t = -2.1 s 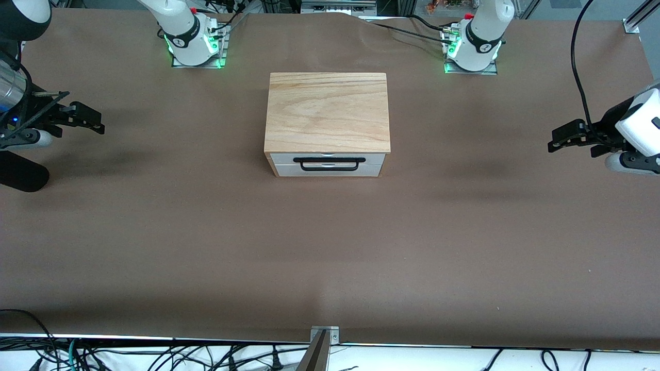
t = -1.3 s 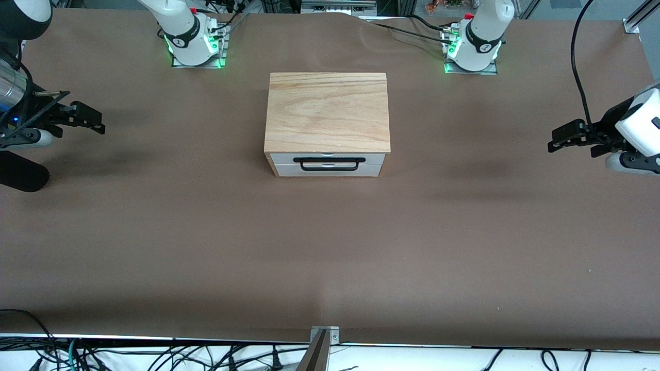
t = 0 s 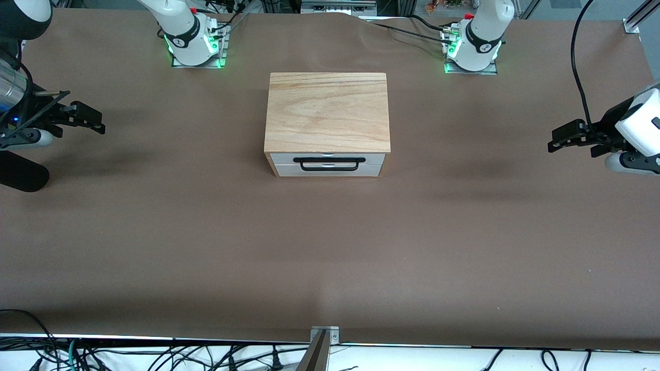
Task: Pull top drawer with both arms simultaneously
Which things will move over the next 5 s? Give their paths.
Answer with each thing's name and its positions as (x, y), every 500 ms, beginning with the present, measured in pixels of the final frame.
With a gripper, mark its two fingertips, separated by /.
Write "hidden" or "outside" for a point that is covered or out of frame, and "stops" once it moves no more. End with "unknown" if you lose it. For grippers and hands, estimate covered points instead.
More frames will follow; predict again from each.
robot's left gripper: (550, 148)/(589, 152) (549, 148)/(589, 153) (550, 152)/(589, 156) (546, 151)/(585, 156) (532, 152)/(571, 158) (449, 162)/(476, 171) (401, 181)/(417, 192) (385, 187)/(393, 200) (366, 171)/(369, 184) (355, 160)/(357, 174) (352, 165)/(352, 169)
robot's right gripper: (63, 133)/(101, 130) (63, 133)/(101, 130) (63, 133)/(101, 130) (101, 141)/(137, 134) (162, 152)/(187, 143) (206, 161)/(222, 152) (252, 170)/(256, 161) (287, 177)/(288, 167) (298, 177)/(300, 167) (304, 174)/(305, 166) (307, 171)/(307, 168)

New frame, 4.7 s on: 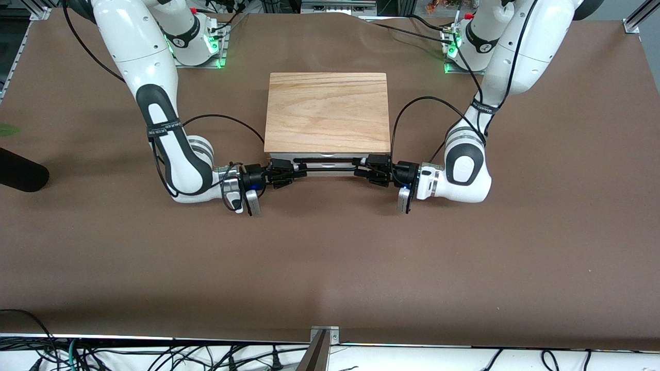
white-fronted wooden top drawer: (328, 127) (328, 127) (328, 128) (328, 141) (328, 159) (328, 173) (328, 178) stops
robot's left gripper: (353, 161)/(355, 172) (352, 166)/(352, 169) (352, 167)/(352, 170) (353, 179)/(353, 182) (354, 203)/(355, 205) (354, 218)/(354, 220) (358, 225)/(359, 228) (371, 230)/(374, 241) (380, 228)/(389, 241) (424, 220)/(442, 238) (486, 214)/(514, 237)
robot's right gripper: (306, 173)/(306, 167) (307, 171)/(307, 168) (306, 172)/(306, 169) (306, 184)/(306, 182) (306, 209)/(306, 206) (304, 222)/(305, 220) (303, 226)/(304, 222) (296, 227)/(297, 217) (275, 230)/(279, 219) (208, 228)/(224, 215) (143, 203)/(170, 184)

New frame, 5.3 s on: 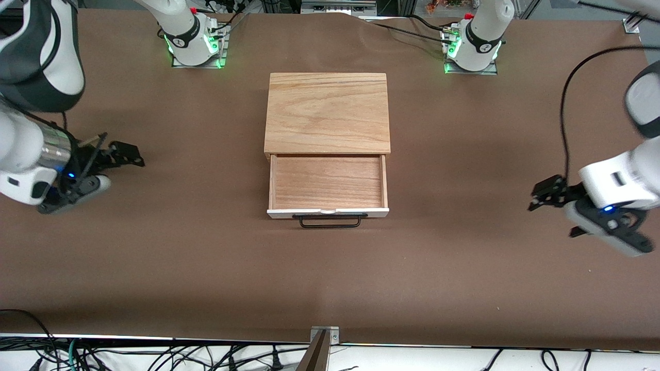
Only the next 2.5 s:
robot's left gripper: (531, 208)/(568, 232) (569, 157)/(613, 171) (550, 137)/(593, 143) (545, 134)/(587, 141) stops
robot's right gripper: (108, 179)/(140, 163) (70, 145)/(109, 141) (62, 121)/(98, 122) (55, 122)/(93, 122) stops

